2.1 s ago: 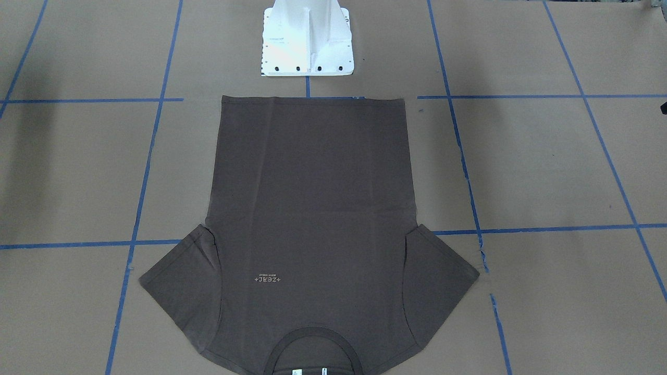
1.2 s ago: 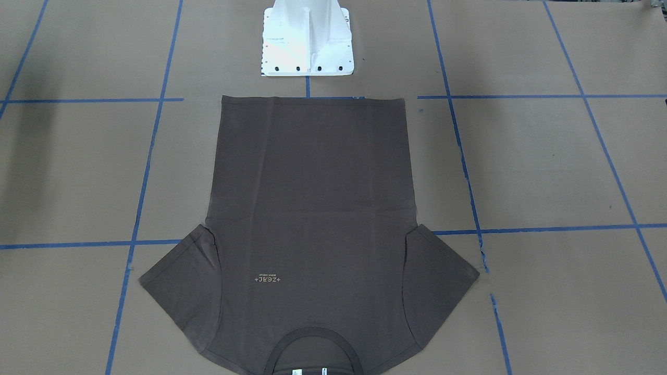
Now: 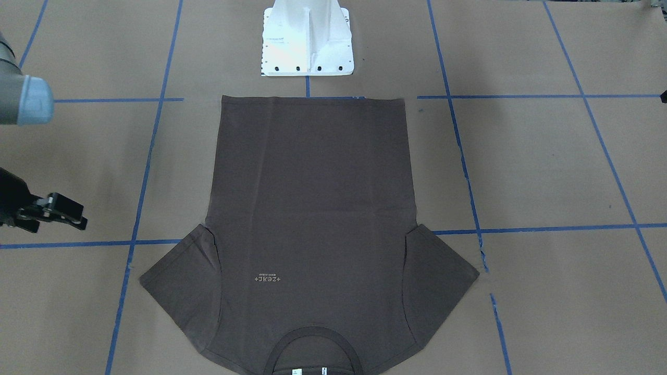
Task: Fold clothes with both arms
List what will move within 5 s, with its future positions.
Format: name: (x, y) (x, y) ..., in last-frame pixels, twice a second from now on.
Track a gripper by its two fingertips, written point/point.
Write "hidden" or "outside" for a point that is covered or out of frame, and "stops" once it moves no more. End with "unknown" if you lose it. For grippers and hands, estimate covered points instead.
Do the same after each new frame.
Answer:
robot's left gripper: outside/(660, 101) outside/(660, 102) outside/(661, 103) outside/(661, 103) outside/(661, 103) outside/(661, 103) outside/(661, 103) outside/(661, 103) outside/(633, 129) (584, 190)/(545, 182) (502, 235)/(468, 237)
robot's right gripper: (81, 223)/(36, 226) (157, 276)/(120, 273) (166, 276)/(134, 272) (158, 279)/(136, 276) (151, 280)/(141, 278) (156, 280)/(156, 280) (229, 268)/(228, 268) (255, 278)/(254, 278) (258, 287)/(241, 283) (250, 255)/(212, 251) (215, 218)/(179, 217)

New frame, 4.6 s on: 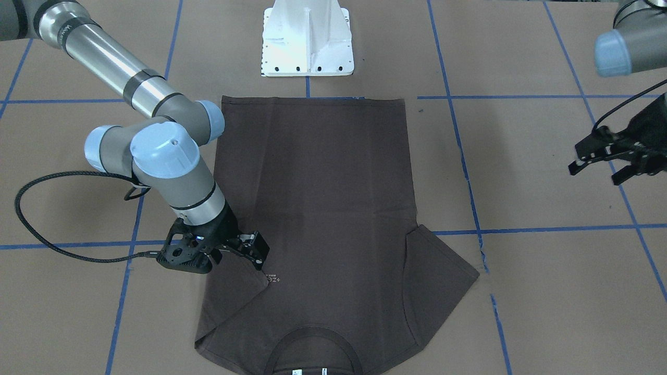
robot's left gripper: (571, 195)/(533, 188) (498, 238)/(464, 240) (483, 259)/(455, 262) (478, 268)/(454, 271) (479, 271)/(457, 273) (469, 274)/(461, 274) (437, 269)/(435, 269) (392, 269)/(391, 269) (391, 281)/(389, 282) (388, 284)/(383, 286) (393, 244)/(369, 248)
robot's right gripper: (245, 250)/(208, 246) (213, 216)/(177, 215) (205, 214)/(169, 213) (204, 214)/(169, 213) (205, 215)/(169, 214) (205, 215)/(169, 214) (205, 215)/(169, 214) (197, 216)/(162, 214) (196, 216)/(161, 213) (197, 215)/(162, 212) (205, 210)/(171, 206)

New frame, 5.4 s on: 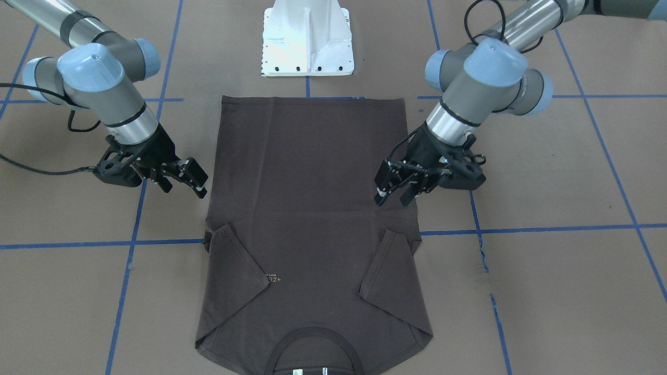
robot's left gripper: (404, 201)/(381, 200) (422, 180)/(400, 179) (436, 166)/(413, 165) (438, 165)/(416, 164) (442, 165)/(420, 163) (444, 164)/(421, 163) (448, 162)/(425, 161) (442, 147)/(417, 146) (418, 102)/(396, 104) (411, 92)/(391, 97) (406, 95)/(388, 100)
robot's right gripper: (205, 191)/(173, 186) (203, 148)/(174, 143) (218, 123)/(192, 116) (241, 100)/(218, 92) (238, 100)/(216, 91) (233, 101)/(217, 94) (226, 100)/(222, 98) (227, 95)/(226, 95) stops

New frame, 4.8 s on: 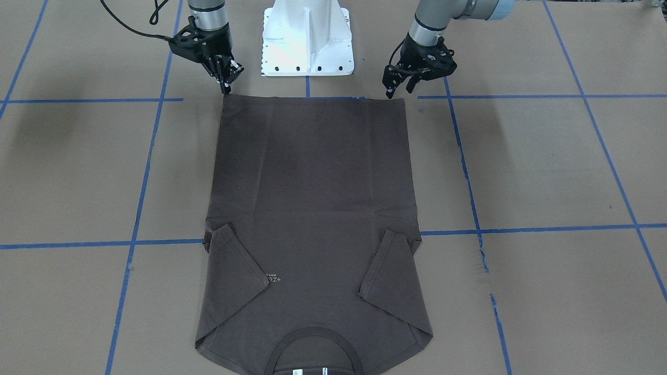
dark brown T-shirt: (312, 241) (312, 241) (312, 241) (312, 241) (312, 241) (312, 240) (313, 231) (314, 220) (314, 202) (317, 220) (320, 239)
robot's left gripper: (406, 93)/(388, 98) (406, 97)/(388, 102) (406, 100)/(391, 105) (402, 101)/(394, 104) (404, 101)/(394, 104) (401, 102)/(394, 104) (394, 97)/(394, 97) (384, 62)/(383, 62) (379, 50)/(378, 50) (398, 138)/(398, 138) (436, 222)/(435, 222)
robot's right gripper: (227, 94)/(227, 94) (226, 95)/(226, 95) (226, 95)/(226, 95) (226, 95)/(226, 95) (226, 95)/(226, 95) (226, 95)/(226, 95) (226, 95)/(226, 95) (222, 62)/(222, 62) (221, 66)/(221, 66) (225, 154)/(225, 154) (208, 254)/(208, 254)

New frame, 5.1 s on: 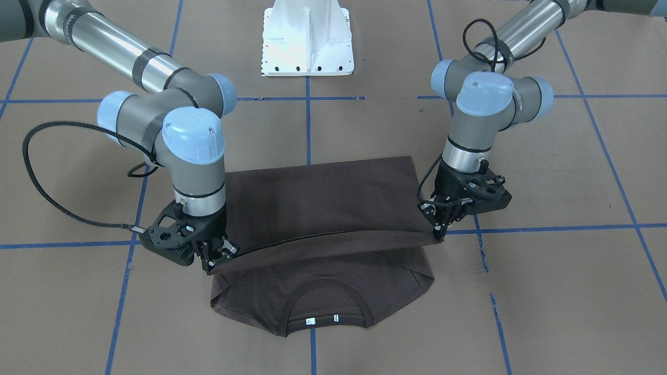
dark brown T-shirt: (321, 243) (321, 245) (322, 247) (322, 248) (322, 248) (322, 248) (322, 248) (304, 224) (277, 187) (265, 160) (259, 137)
robot's left gripper: (438, 234)/(437, 234) (443, 261)/(442, 261) (450, 260)/(437, 264) (452, 249)/(439, 253) (452, 244)/(437, 248) (453, 242)/(438, 246) (455, 239)/(440, 243) (453, 235)/(439, 238) (429, 210)/(415, 213) (409, 186)/(395, 187) (386, 144)/(373, 146)
robot's right gripper: (209, 267)/(208, 267) (203, 297)/(202, 297) (210, 299)/(202, 295) (213, 247)/(191, 241) (222, 199)/(201, 191) (223, 192)/(204, 184) (221, 189)/(211, 185) (218, 174)/(218, 174) (213, 93)/(212, 93) (226, 36)/(226, 36) (232, 41)/(217, 39)

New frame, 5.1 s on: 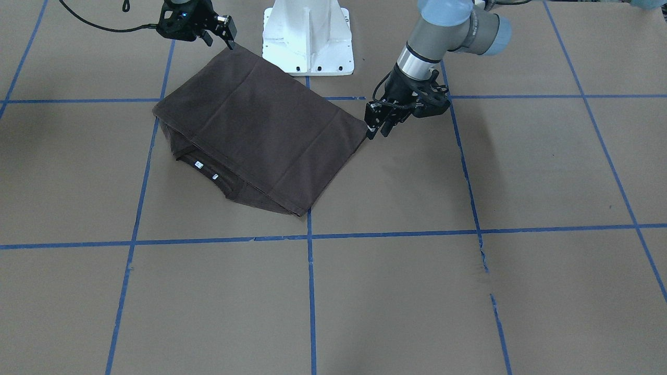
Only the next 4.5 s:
dark brown T-shirt: (257, 132) (257, 132) (257, 132) (257, 132) (260, 133) (276, 150) (302, 178) (316, 200) (321, 215) (323, 216)
robot's left gripper: (383, 138)/(370, 141) (380, 132)/(367, 135) (376, 128)/(363, 131) (372, 129)/(362, 131) (368, 128)/(367, 128) (380, 144)/(379, 144) (401, 200)/(401, 200) (407, 265)/(406, 265) (408, 288)/(405, 288) (428, 260)/(414, 264)
robot's right gripper: (232, 48)/(213, 45) (224, 71)/(195, 65) (222, 75)/(193, 68) (221, 76)/(192, 69) (222, 76)/(193, 69) (222, 79)/(194, 72) (218, 98)/(190, 91) (235, 107)/(207, 103) (255, 122)/(227, 117) (279, 130)/(252, 122)

